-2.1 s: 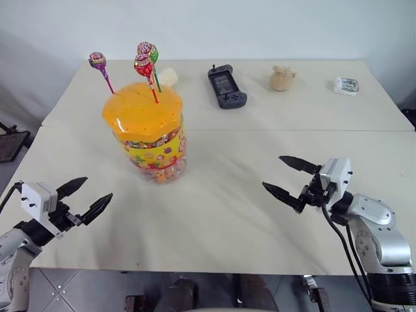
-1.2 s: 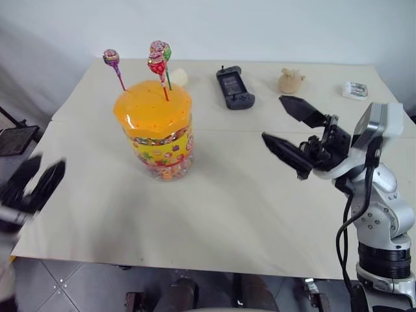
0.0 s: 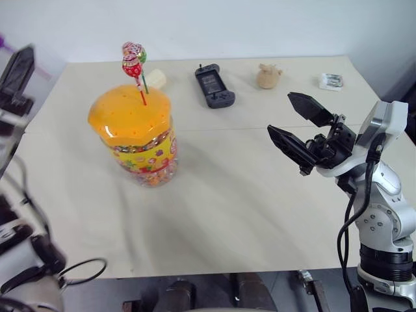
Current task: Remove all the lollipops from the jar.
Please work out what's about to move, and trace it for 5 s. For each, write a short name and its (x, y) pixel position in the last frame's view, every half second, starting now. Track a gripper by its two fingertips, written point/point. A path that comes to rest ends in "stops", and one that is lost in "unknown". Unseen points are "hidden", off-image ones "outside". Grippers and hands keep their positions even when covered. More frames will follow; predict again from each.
purple lollipop: (18, 55) (23, 148) (41, 207) (45, 236) (40, 244) (40, 245) (40, 245) (43, 244) (41, 245) (38, 248) (34, 251)
red lollipop: (134, 76) (135, 76) (143, 75) (136, 76) (126, 77) (135, 57) (193, 69) (300, 175) (295, 183) (290, 185) hidden
green lollipop: (140, 66) (142, 65) (150, 64) (144, 65) (134, 66) (134, 66) (134, 66) (131, 68) (131, 67) (125, 67) (121, 66)
orange lollipop: (132, 60) (133, 61) (142, 60) (135, 61) (125, 61) (125, 61) (126, 62) (129, 64) (128, 64) (123, 64) (117, 64)
left gripper: (29, 47)/(33, 45) (20, 124)/(30, 126) (16, 163)/(34, 169) (27, 132)/(45, 151) (47, 132)/(63, 152) (53, 136)/(69, 156) (69, 148)/(84, 175) (103, 177)/(112, 218) (61, 160)/(78, 188) (36, 148)/(57, 167) (47, 147)/(67, 167)
right gripper: (288, 94)/(267, 127) (278, 109)/(262, 143) (269, 124)/(258, 160) (218, 99)/(206, 135) (148, 85)/(132, 112) (134, 70)/(125, 82) (187, 79)/(183, 82) (304, 175)/(302, 181) (239, 113)/(231, 132) (166, 70)/(155, 93) (120, 73)/(110, 84)

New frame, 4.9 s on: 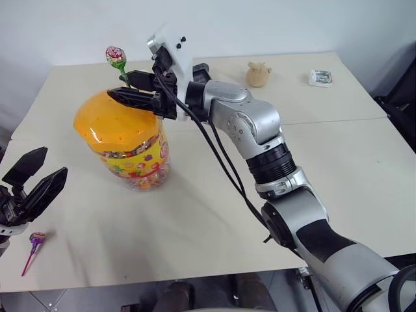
purple lollipop: (34, 251) (35, 251) (36, 249) (38, 248) (36, 249) (32, 253) (27, 258) (25, 260) (34, 252) hidden (40, 246)
green lollipop: (119, 68) (175, 90) (275, 157) (309, 180) hidden hidden hidden hidden (299, 181) (299, 181) (302, 183)
orange lollipop: (117, 64) (117, 63) (118, 63) (120, 62) (118, 61) (113, 62) (104, 61) (91, 29) (220, 70) (300, 176) (318, 178)
left gripper: (47, 148)/(67, 168) (67, 154)/(84, 180) (104, 176)/(115, 212) (98, 175)/(109, 209) (58, 160)/(75, 183) (30, 148)/(51, 164) (31, 145)/(53, 160) (36, 140)/(58, 159) (108, 166)/(122, 201) (132, 177)/(144, 211) (118, 172)/(134, 200)
right gripper: (119, 77)/(107, 92) (172, 89)/(166, 94) (272, 156)/(268, 160) (274, 155)/(267, 163) (200, 102)/(186, 114) (135, 60)/(113, 76) (114, 57)/(94, 69) (92, 26)/(88, 30) (223, 68)/(219, 74) (301, 171)/(298, 177) (316, 148)/(305, 174)

